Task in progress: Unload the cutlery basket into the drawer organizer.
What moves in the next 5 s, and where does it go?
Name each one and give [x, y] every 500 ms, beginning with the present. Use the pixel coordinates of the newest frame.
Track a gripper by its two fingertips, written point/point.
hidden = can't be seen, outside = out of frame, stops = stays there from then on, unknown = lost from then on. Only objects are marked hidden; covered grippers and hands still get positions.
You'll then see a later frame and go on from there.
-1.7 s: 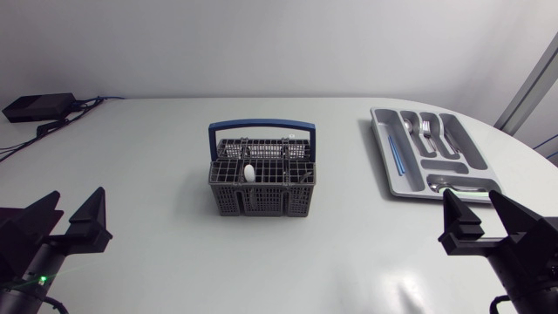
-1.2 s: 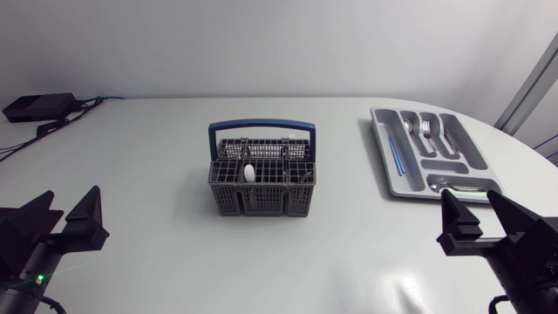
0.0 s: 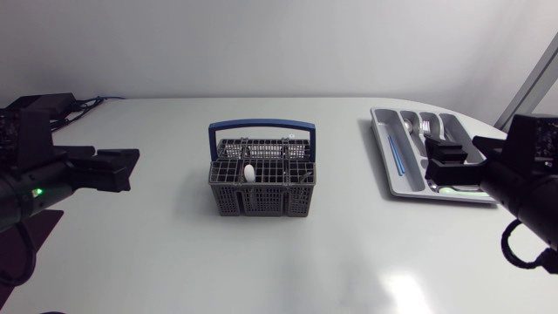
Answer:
white plastic spoon: [251, 184] [251, 184] [251, 184] [251, 184] [251, 184] [251, 184] [251, 184] [251, 183] [249, 171] [244, 150] [250, 160]
left gripper: [93, 147]/[139, 149] [131, 140]/[161, 145] [169, 133]/[183, 141] [201, 142]/[210, 154] [234, 151]/[237, 166] [258, 159]/[246, 174] [268, 164]/[243, 176] [264, 167]/[244, 175] [252, 158]/[247, 163] [246, 133]/[244, 138] [251, 141]/[250, 146]
right gripper: [425, 138]/[473, 139] [395, 137]/[429, 132] [365, 135]/[385, 126] [349, 145]/[366, 134] [333, 156]/[348, 142] [325, 164]/[337, 149] [324, 172]/[334, 155] [324, 177]/[334, 160] [325, 180]/[335, 163] [326, 180]/[341, 162] [322, 186]/[343, 163]

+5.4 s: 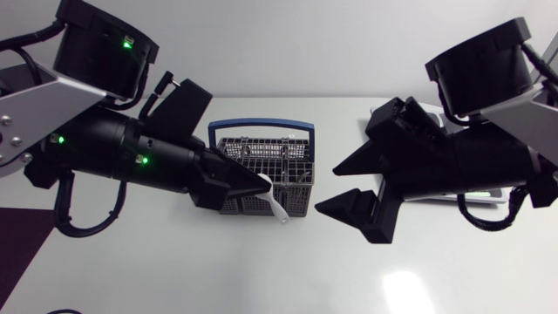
white plastic spoon: [271, 197] [284, 210] [289, 213] [308, 209] [337, 201] [384, 188] [442, 171] [460, 168] [459, 177] [452, 186] [454, 186]
left gripper: [271, 183]/[269, 188] [285, 198]/[283, 203] [290, 201]/[288, 206] [288, 179]/[289, 185] [281, 142]/[289, 149] [284, 143]/[295, 155] [291, 169]/[303, 188] [293, 175]/[309, 195] stops
right gripper: [315, 207]/[332, 171] [291, 231]/[301, 196] [285, 229]/[293, 208] [301, 220]/[308, 209] [330, 211]/[335, 204] [376, 197]/[381, 192] [434, 179]/[439, 174] [455, 175]/[459, 171] [458, 181]/[461, 176] [455, 188]/[458, 181] [452, 178]/[455, 157]

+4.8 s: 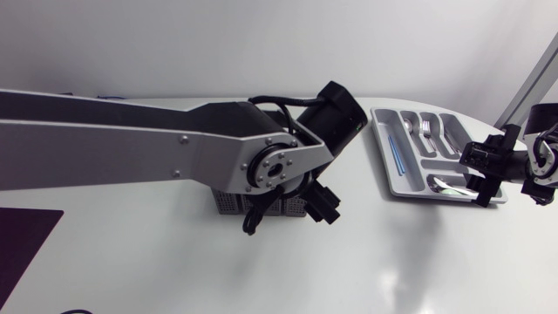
left gripper: [294, 179]/[311, 200] [297, 175]/[310, 191] [300, 174]/[309, 186] [302, 176]/[308, 183] [304, 177]/[308, 181] [305, 176]/[309, 181] [303, 167]/[306, 171] [295, 147]/[298, 152] [307, 154]/[310, 159] stops
right gripper: [459, 185]/[456, 166] [443, 167]/[454, 144] [435, 163]/[452, 137] [432, 166]/[450, 140] [431, 169]/[449, 144] [428, 174]/[446, 149] [419, 175]/[437, 147] [398, 178]/[416, 148] [356, 185]/[371, 156] [322, 180]/[337, 159] [311, 175]/[316, 169]

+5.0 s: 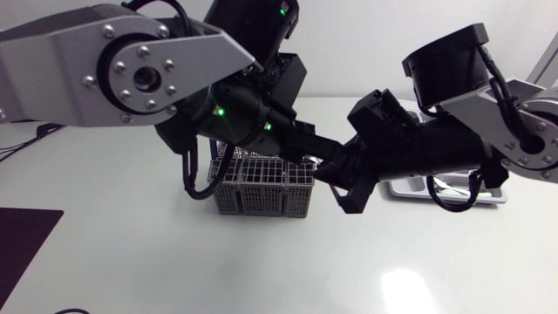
metal spoon: [326, 179] [327, 179] [339, 181] [403, 181] [457, 180] [464, 180] [453, 187] stops
left gripper: [310, 155]/[311, 161] [304, 144]/[313, 164] [275, 102]/[298, 115] [245, 86]/[268, 94] [214, 82]/[236, 86] [178, 118]/[203, 124] [142, 132]/[182, 142] [121, 137]/[163, 146] [99, 142]/[143, 150] [84, 152]/[129, 159] [77, 171]/[121, 176]
right gripper: [311, 175]/[316, 169] [311, 174]/[316, 168] [329, 184]/[333, 179] [392, 183]/[397, 178] [446, 181]/[451, 176] [459, 180]/[463, 176] [452, 188]/[457, 182] [446, 182]/[460, 170] [439, 176]/[464, 158] [437, 173]/[471, 153] [440, 175]/[482, 159]

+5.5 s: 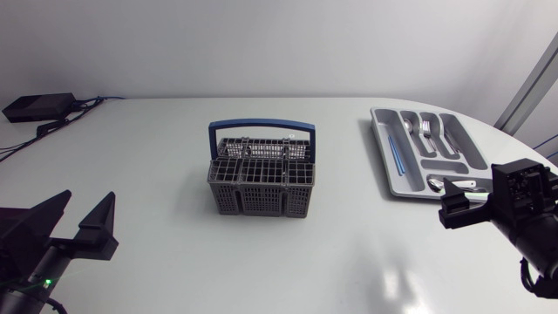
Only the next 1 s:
right gripper: [444, 178]/[493, 165] [448, 181]/[499, 172] [447, 186]/[496, 183]

